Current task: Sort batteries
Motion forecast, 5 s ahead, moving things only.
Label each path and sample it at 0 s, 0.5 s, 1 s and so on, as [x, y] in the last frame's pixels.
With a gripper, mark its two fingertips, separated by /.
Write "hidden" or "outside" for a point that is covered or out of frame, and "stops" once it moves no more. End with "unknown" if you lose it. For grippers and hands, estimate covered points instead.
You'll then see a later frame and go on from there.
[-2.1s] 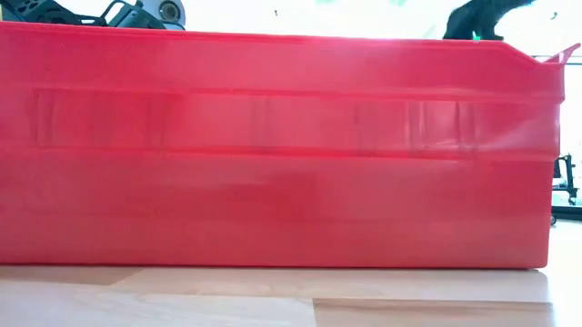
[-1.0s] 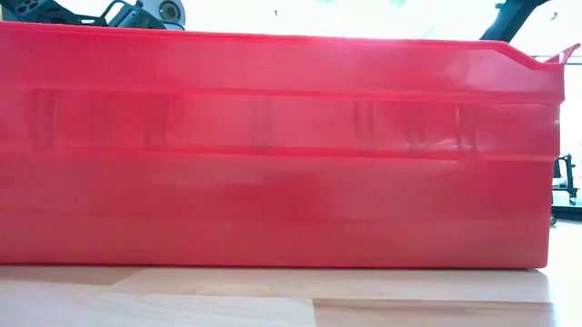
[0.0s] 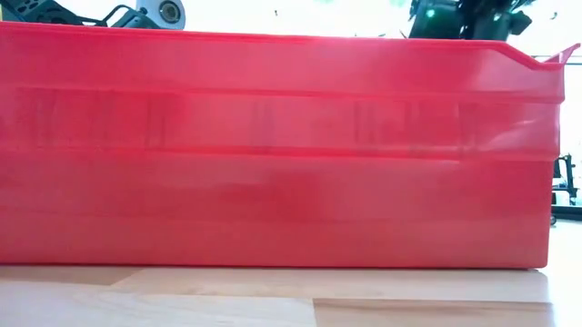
left gripper: [168, 139]/[145, 144] [168, 139]/[145, 144] [168, 139]/[145, 144] [168, 139]/[145, 144] [170, 136]/[147, 140] [172, 136]/[144, 140] [173, 166]/[144, 171] [171, 183]/[147, 187] [168, 178]/[150, 182] [164, 174]/[152, 176] [188, 158]/[177, 160]
right gripper: [436, 127]/[447, 127] [429, 161]/[440, 161] [435, 179]/[451, 179] [400, 156]/[422, 156] [380, 89]/[405, 92] [376, 86]/[400, 91] [364, 96]/[386, 102] [358, 76]/[377, 82] [362, 50]/[376, 54] [367, 25]/[375, 26] [366, 18]/[373, 26]

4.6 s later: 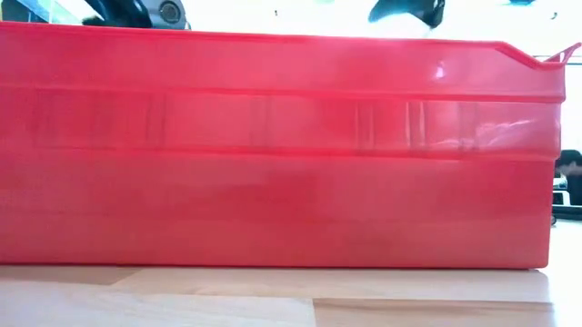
left gripper: [164, 173]/[153, 175] [195, 154]/[183, 157] [226, 135]/[214, 138] [265, 138]/[252, 140] [285, 168]/[271, 171] [286, 193]/[271, 196] [282, 191]/[261, 194] [269, 170]/[244, 173] [257, 150]/[226, 152] [221, 141]/[189, 144] [181, 144]/[150, 147]
right gripper: [368, 20]/[375, 21] [365, 17]/[373, 27] [362, 14]/[371, 33] [372, 5]/[384, 19] [379, 3]/[393, 13] [381, 5]/[397, 16] [384, 8]/[400, 20] [385, 9]/[402, 22] [387, 10]/[403, 23] [385, 66]/[409, 74] [379, 136]/[410, 139]

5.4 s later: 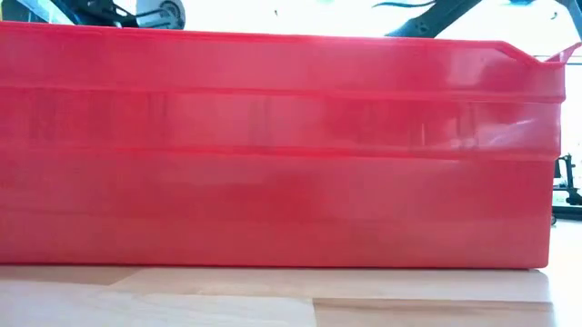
left gripper: [159, 177]/[132, 180] [159, 186]/[141, 189] [198, 172]/[182, 174] [237, 157]/[222, 160] [269, 151]/[255, 154] [275, 179]/[258, 182] [269, 161]/[243, 164] [245, 149]/[216, 152] [244, 126]/[220, 129] [264, 78]/[245, 82] [246, 64]/[228, 69]
right gripper: [368, 191]/[396, 193] [359, 182]/[377, 184] [375, 149]/[392, 152] [392, 117]/[407, 120] [405, 89]/[418, 92] [405, 81]/[418, 83] [391, 62]/[403, 66] [382, 52]/[393, 56] [397, 68]/[410, 71] [422, 95]/[440, 97] [478, 125]/[500, 128]

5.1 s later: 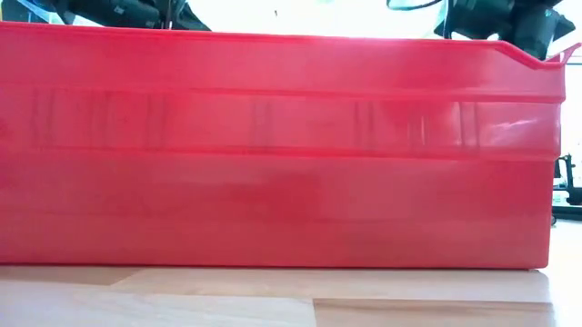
left gripper: [241, 64]/[223, 68] [236, 64]/[218, 68] [230, 65]/[212, 69] [228, 65]/[210, 70] [230, 65]/[211, 70] [231, 65]/[213, 69] [233, 64]/[215, 69] [234, 64]/[216, 68] [232, 66]/[213, 70] [228, 69]/[210, 74] [226, 72]/[208, 76]
right gripper: [491, 132]/[514, 134] [482, 159]/[505, 162] [482, 169]/[498, 171] [442, 158]/[457, 160] [376, 133]/[392, 135] [391, 129]/[409, 132] [459, 139]/[482, 142] [507, 166]/[532, 169] [522, 204]/[540, 206] [500, 168]/[514, 171] [416, 134]/[430, 136]

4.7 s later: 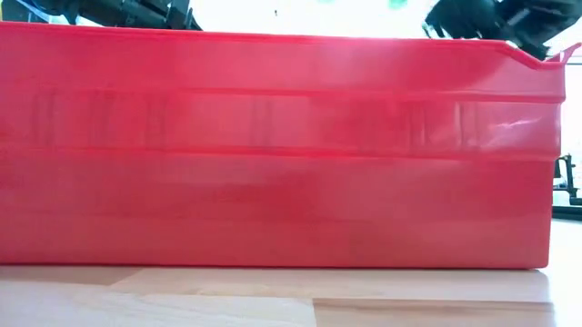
right gripper: [482, 136]/[496, 139] [373, 132]/[387, 134] [364, 123]/[382, 125] [400, 159]/[426, 162] [373, 195]/[396, 198] [382, 173]/[396, 175] [371, 131]/[384, 134] [368, 137]/[388, 140] [416, 137]/[438, 140] [430, 136]/[452, 139] [433, 141]/[454, 144]

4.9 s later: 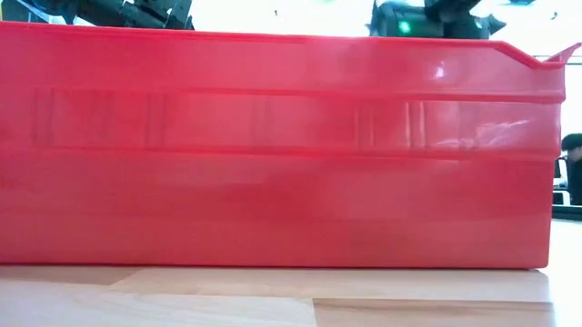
left gripper: [220, 77]/[202, 82] [220, 77]/[202, 82] [216, 80]/[198, 84] [211, 89]/[193, 94] [210, 90]/[192, 94] [207, 94]/[189, 99] [205, 98]/[186, 103] stops
right gripper: [432, 136]/[455, 139] [436, 159]/[450, 162] [391, 123]/[405, 125] [350, 145]/[366, 148] [375, 141]/[397, 144] [436, 181]/[459, 183] [436, 197]/[457, 199] [427, 197]/[441, 200] [382, 173]/[396, 176] [394, 174]/[410, 176] [420, 181]/[440, 183]

